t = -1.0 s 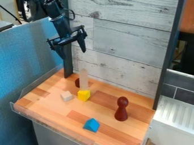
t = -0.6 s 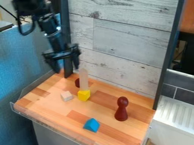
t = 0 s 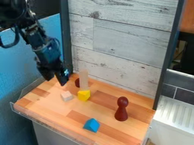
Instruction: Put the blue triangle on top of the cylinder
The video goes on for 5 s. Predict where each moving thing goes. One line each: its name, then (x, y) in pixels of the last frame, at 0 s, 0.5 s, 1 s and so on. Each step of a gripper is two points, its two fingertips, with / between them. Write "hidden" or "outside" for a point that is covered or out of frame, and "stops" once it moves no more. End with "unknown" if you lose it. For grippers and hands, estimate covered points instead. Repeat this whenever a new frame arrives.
blue triangular block: (92, 125) (92, 125) (92, 125) (92, 125) (92, 125) (92, 125) (92, 125) (87, 121) (72, 104) (66, 86) (71, 71)
black robot gripper: (48, 80)/(63, 85) (67, 92)/(74, 104) (80, 107)/(79, 120) (84, 107)/(81, 121) (85, 110)/(81, 124) (87, 115)/(84, 128) (91, 120)/(89, 131) (88, 118)/(87, 127) (70, 100)/(76, 108) (64, 82)/(72, 88) (67, 68)/(77, 73)

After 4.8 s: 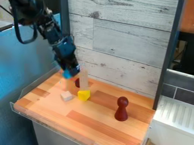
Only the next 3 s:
blue triangular block: (69, 73) (73, 68) (78, 68) (80, 68) stops
black robot gripper: (65, 70)/(75, 75) (70, 65)/(80, 70) (75, 65)/(84, 70) (76, 65)/(86, 70) (76, 65)/(87, 70) (76, 66)/(88, 72) (75, 67)/(90, 74)

